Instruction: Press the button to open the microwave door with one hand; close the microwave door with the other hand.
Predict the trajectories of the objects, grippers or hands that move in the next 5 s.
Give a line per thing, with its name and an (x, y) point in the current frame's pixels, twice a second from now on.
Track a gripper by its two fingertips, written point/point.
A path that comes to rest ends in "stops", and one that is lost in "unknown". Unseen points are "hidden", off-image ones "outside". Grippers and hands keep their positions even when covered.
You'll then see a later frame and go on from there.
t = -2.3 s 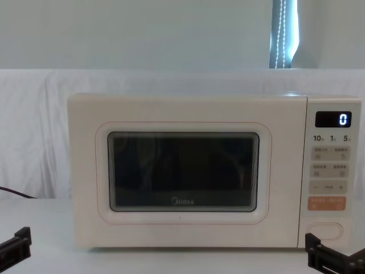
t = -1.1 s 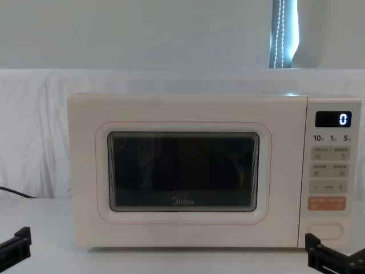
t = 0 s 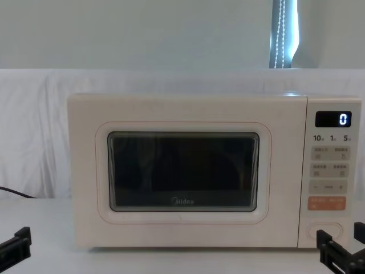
right gripper: (321, 237)/(358, 230) (331, 237)/(353, 233) (341, 237)/(348, 236) (340, 228)/(347, 227) (331, 226)/(338, 224) (328, 230)/(335, 229) (330, 235)/(337, 234) (331, 236)/(337, 235) (327, 234)/(333, 233) (323, 232)/(329, 232) (322, 231)/(328, 230)

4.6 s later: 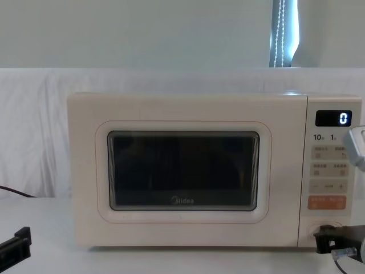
cream microwave door: (186, 171) (186, 171) (186, 171) (186, 171) (183, 186) (161, 199) (123, 203) stops
right gripper: (322, 232)/(328, 231) (322, 231)/(328, 230) (321, 230)/(327, 229) (321, 229)/(327, 229) (320, 229)/(326, 228) (323, 229)/(330, 229) (331, 232)/(338, 231) (332, 229)/(339, 228) (336, 223)/(343, 222) (340, 217)/(347, 216) (335, 219)/(346, 218)

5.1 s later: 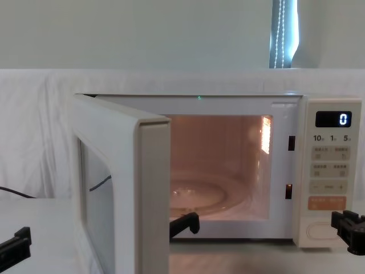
left gripper: (26, 235)/(0, 230) (26, 235)/(0, 230) (26, 235)/(0, 230) (26, 235)/(0, 230) (26, 235)/(0, 230) (25, 234)/(0, 230) outside outside (2, 241)/(0, 240) (8, 215)/(2, 214) (5, 166)/(0, 165)
right gripper: (334, 219)/(346, 217) (322, 220)/(355, 215) (314, 221)/(363, 215) stops

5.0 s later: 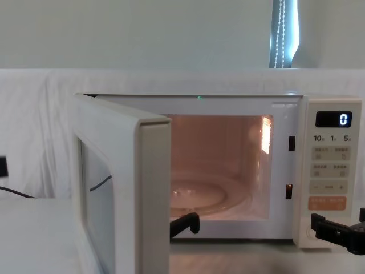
cream microwave door: (121, 203) (123, 203) (138, 201) (169, 197) (192, 188) (194, 185) (198, 183) (190, 176) (188, 173) (187, 172) (185, 169)
left gripper: (5, 166)/(0, 165) (59, 131)/(53, 130) (114, 135)/(109, 134) (156, 128)/(151, 127) (205, 121)/(200, 120) (204, 127)/(199, 127) (213, 123)/(208, 122) (210, 116)/(205, 115) stops

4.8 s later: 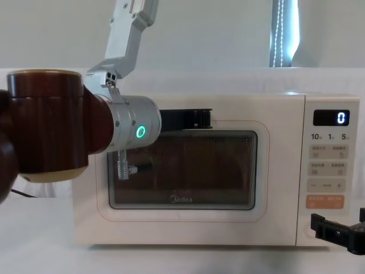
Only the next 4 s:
left gripper: (209, 118)/(204, 117) (208, 116)/(202, 116) (157, 125)/(151, 124) (105, 134)/(99, 133) (37, 175)/(30, 175) (25, 182)/(18, 182) (40, 181)/(10, 180) (55, 180)/(1, 179) (60, 181)/(0, 179)

